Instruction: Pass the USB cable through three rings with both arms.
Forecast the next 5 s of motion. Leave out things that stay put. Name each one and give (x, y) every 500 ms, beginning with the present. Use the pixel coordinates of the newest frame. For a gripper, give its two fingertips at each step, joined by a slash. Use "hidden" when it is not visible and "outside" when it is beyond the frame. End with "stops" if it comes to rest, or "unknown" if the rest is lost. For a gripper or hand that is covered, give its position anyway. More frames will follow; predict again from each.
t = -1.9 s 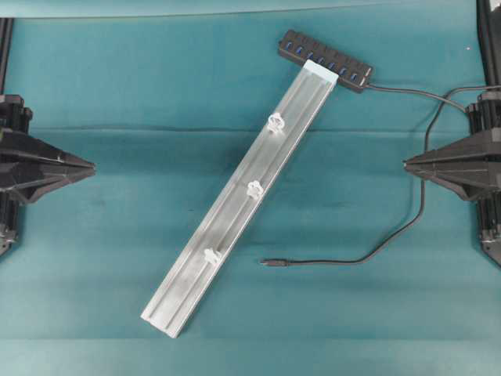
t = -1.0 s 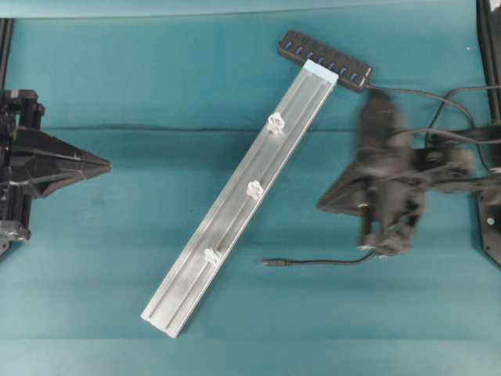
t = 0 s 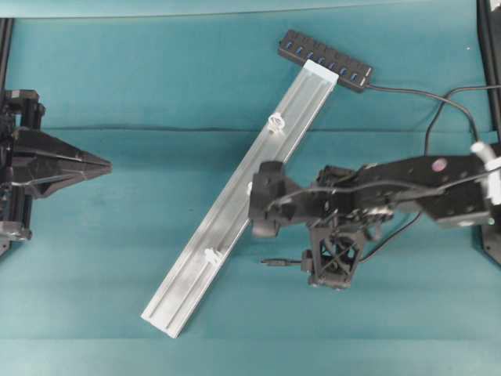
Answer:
black USB cable: (423, 182) (423, 182) (423, 182) (423, 182) (423, 182) (426, 180) (434, 181) (438, 167) (435, 111) (426, 63) (420, 53)
robot's left gripper: (105, 165)/(105, 165) (106, 165)/(106, 165) (106, 165)/(106, 165) (108, 164)/(108, 164) (109, 164)/(109, 164) (109, 164)/(109, 164) (108, 164)/(108, 164) (104, 162)/(104, 162) (100, 158)/(100, 158) (73, 153)/(73, 153) (72, 150)/(72, 150)
robot's right gripper: (307, 270)/(311, 224) (291, 285)/(294, 241) (292, 287)/(295, 245) (295, 283)/(296, 253) (301, 280)/(301, 264) (302, 278)/(302, 269) (312, 251)/(312, 242) (351, 184)/(350, 175) (355, 106)/(353, 97) (339, 71)/(334, 63) (341, 66)/(335, 58)

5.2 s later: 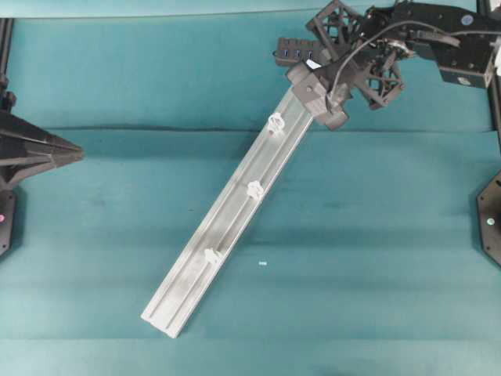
black USB cable: (419, 53) (420, 53) (423, 53) (419, 54) (411, 56) (402, 59) (398, 60) (395, 61) stops
robot's left gripper: (77, 149)/(77, 149) (80, 147)/(80, 147) (83, 148)/(83, 149) (89, 149)/(89, 151) (89, 145)/(89, 146) (113, 151)/(113, 153) (176, 134)/(179, 160) (215, 105)/(230, 147) (236, 113)/(256, 146) (258, 113)/(279, 144) (271, 110)/(293, 138)
robot's right gripper: (331, 75)/(326, 68) (324, 73)/(318, 66) (324, 75)/(318, 68) (320, 89)/(315, 83) (309, 101)/(303, 94) (297, 114)/(292, 107) (291, 116)/(285, 109) (288, 121)/(283, 114) stops

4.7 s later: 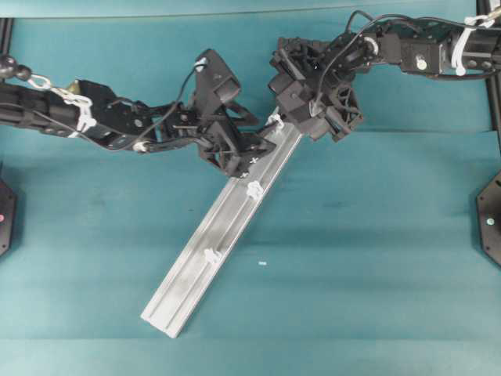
black USB cable: (393, 61) (393, 61) (393, 61) (393, 61) (393, 60) (393, 60) (391, 55) (389, 50) (388, 44) stops
robot's left gripper: (261, 117)/(283, 147) (275, 113)/(291, 134) (272, 119)/(285, 134) (266, 117)/(290, 143) (270, 129)/(276, 137) (273, 133)/(275, 136) (269, 137)/(272, 139) (260, 146)/(262, 148) stops
robot's right gripper: (286, 119)/(281, 113) (286, 120)/(281, 113) (286, 119)/(281, 113) (287, 120)/(281, 113) (287, 120)/(281, 113) (285, 116)/(280, 109) (291, 128)/(279, 107) (291, 127)/(273, 81) (277, 149)/(257, 109) (265, 135)/(262, 129) (267, 138)/(264, 132)

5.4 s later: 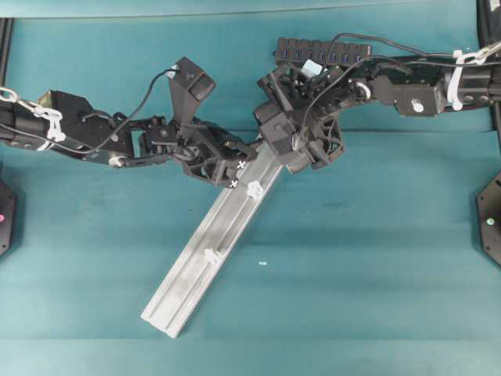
black USB cable: (387, 44) (387, 42) (387, 43) (387, 46) (387, 48) (382, 55) (377, 62) stops
robot's left gripper: (258, 148)/(261, 151) (239, 130)/(264, 155) (184, 147)/(205, 176) (168, 151)/(187, 181) (169, 153)/(187, 184) (171, 152)/(190, 182) (202, 166)/(220, 194) (229, 176)/(248, 203) (233, 186)/(253, 212) (241, 185)/(255, 202) (246, 191)/(249, 195)
robot's right gripper: (267, 138)/(263, 132) (271, 136)/(267, 131) (282, 148)/(278, 143) (280, 161)/(275, 157) (273, 168)/(268, 164) (260, 185)/(255, 180) (258, 185)/(253, 180) (255, 181)/(251, 176) (255, 180)/(251, 175) (256, 181)/(252, 176) (259, 182)/(254, 177)

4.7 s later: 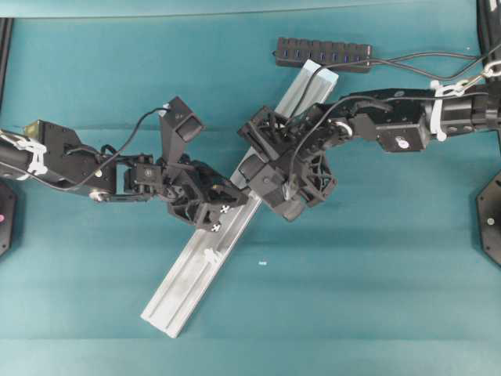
black USB cable: (377, 62) (377, 62) (377, 62) (372, 75) (366, 87) (366, 87) (360, 88) (360, 85) (360, 86) (357, 94) (356, 101)
robot's left gripper: (246, 191)/(250, 196) (246, 191)/(249, 195) (243, 194)/(246, 198) (232, 205)/(235, 208) (224, 212)/(226, 215) (223, 213)/(226, 215) (225, 215)/(227, 217) (215, 209)/(229, 221) (188, 201)/(207, 224) (142, 209)/(153, 235) (127, 208)/(138, 234)
robot's right gripper: (256, 181)/(252, 176) (259, 182)/(255, 177) (276, 194)/(247, 159) (269, 190)/(251, 150) (257, 222)/(235, 182) (245, 214)/(224, 179) (241, 213)/(237, 208) (240, 204)/(236, 200) (241, 205)/(236, 201) (241, 220)/(237, 217) (229, 235)/(224, 232)

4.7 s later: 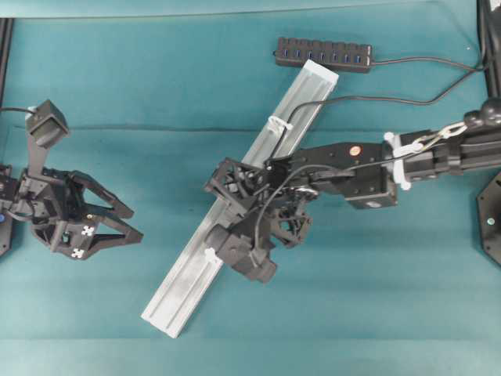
black USB cable: (356, 98) (356, 103) (356, 108) (356, 113) (356, 112) (356, 112) (356, 112) (356, 112) (354, 114) (343, 114) (335, 122)
robot's left gripper: (133, 208)/(143, 235) (124, 207)/(134, 233) (115, 209)/(129, 235) (145, 212)/(155, 237) (189, 241)/(203, 270) (194, 247)/(209, 276) (205, 260)/(207, 265) (204, 261)/(206, 265) (198, 269)/(200, 273) (186, 280)/(187, 283) (178, 283)/(180, 286)
robot's right gripper: (235, 223)/(231, 220) (225, 240)/(220, 237) (214, 247)/(209, 244) (215, 247)/(210, 243) (215, 245)/(210, 242) (215, 244)/(210, 240) (216, 245)/(211, 241) (215, 245)/(211, 241) (231, 255)/(195, 219) (230, 232)/(202, 190) (191, 226)/(176, 172)

